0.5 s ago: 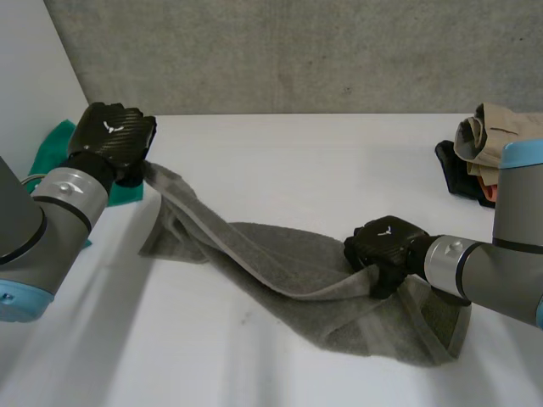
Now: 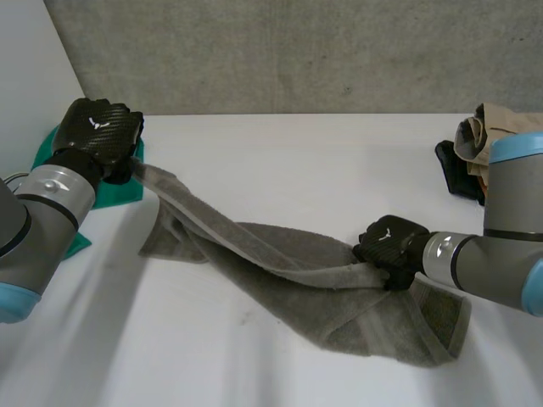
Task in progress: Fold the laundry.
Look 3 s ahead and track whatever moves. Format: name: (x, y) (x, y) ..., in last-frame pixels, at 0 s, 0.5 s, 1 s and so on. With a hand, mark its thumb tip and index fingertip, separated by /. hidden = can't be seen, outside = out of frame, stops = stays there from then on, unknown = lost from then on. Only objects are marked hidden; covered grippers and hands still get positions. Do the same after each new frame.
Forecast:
gray towel: (307, 277) (305, 245) (303, 212) (300, 186) (296, 186) (291, 185) (288, 185)
right black-gloved robot hand: (386, 286)/(371, 267) (387, 266)/(375, 241) (387, 247)/(379, 215) (389, 231)/(384, 195) (394, 227)/(391, 201) (400, 223)/(397, 206) (403, 220)/(401, 209)

